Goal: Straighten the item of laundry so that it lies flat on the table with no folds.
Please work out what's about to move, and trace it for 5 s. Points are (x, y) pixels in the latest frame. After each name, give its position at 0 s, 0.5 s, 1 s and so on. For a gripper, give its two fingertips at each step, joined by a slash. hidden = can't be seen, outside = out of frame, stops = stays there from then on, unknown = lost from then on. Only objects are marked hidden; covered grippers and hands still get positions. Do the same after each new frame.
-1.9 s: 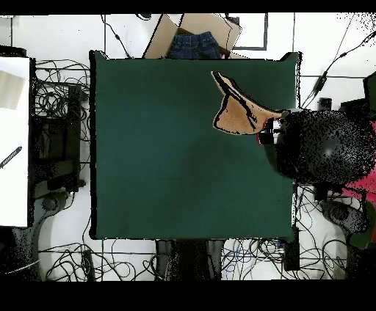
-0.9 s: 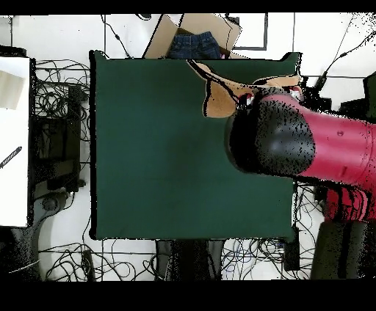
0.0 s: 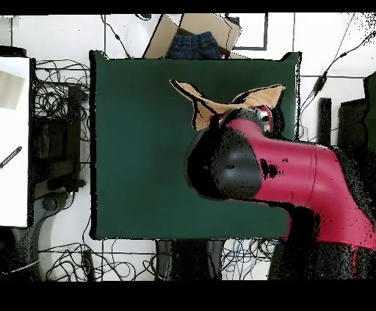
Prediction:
tan towel: (223, 106) (217, 113) (207, 116) (205, 115) (209, 118) (206, 119) (205, 119) (204, 118) (214, 113) (222, 98) (208, 96)
gripper: (244, 111)/(244, 111) (237, 117)/(237, 117) (224, 121)/(224, 121) (216, 118)/(216, 118) (223, 125)/(223, 125) (223, 127)/(223, 127) (222, 128)/(222, 128) (222, 127)/(222, 127) (234, 120)/(234, 120) (241, 101)/(241, 101) (228, 94)/(228, 94)

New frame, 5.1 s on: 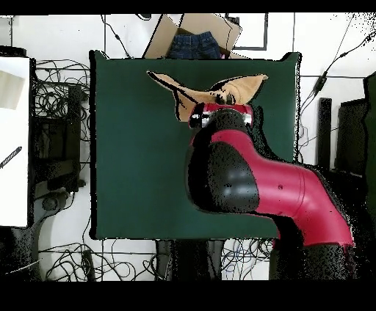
tan towel: (206, 95) (202, 97) (207, 116) (207, 123) (207, 130) (213, 136) (216, 141) (217, 145) (215, 147) stops
gripper: (223, 93)/(223, 93) (216, 98)/(216, 98) (217, 118)/(217, 118) (211, 127)/(211, 127) (205, 138)/(205, 138) (222, 150)/(222, 150) (234, 163)/(234, 163) (231, 164)/(232, 164) (224, 171)/(237, 168) (228, 182)/(241, 180) (223, 177)/(237, 175)

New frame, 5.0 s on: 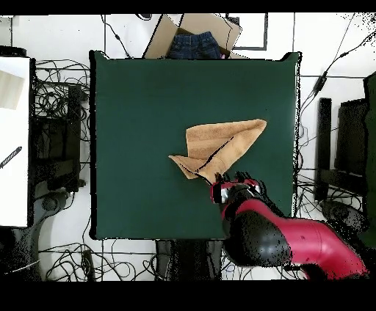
gripper: (220, 174)/(233, 172) (180, 152)/(193, 146) (180, 135)/(193, 131) (194, 139)/(206, 137) (201, 142)/(213, 140) (199, 131)/(212, 129) (208, 113)/(223, 112) (223, 106)/(237, 105) (225, 92)/(239, 92) (212, 95)/(226, 94) (209, 102)/(222, 101)

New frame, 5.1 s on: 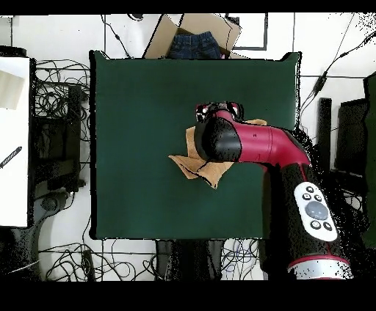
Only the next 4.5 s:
gripper: (210, 104)/(223, 103) (211, 111)/(223, 110) (204, 113)/(216, 112) (194, 113)/(205, 112) (197, 115)/(208, 115) (204, 116)/(215, 116) (204, 122)/(215, 122) (197, 136)/(208, 136) (192, 142)/(203, 141) (189, 142)/(199, 141)

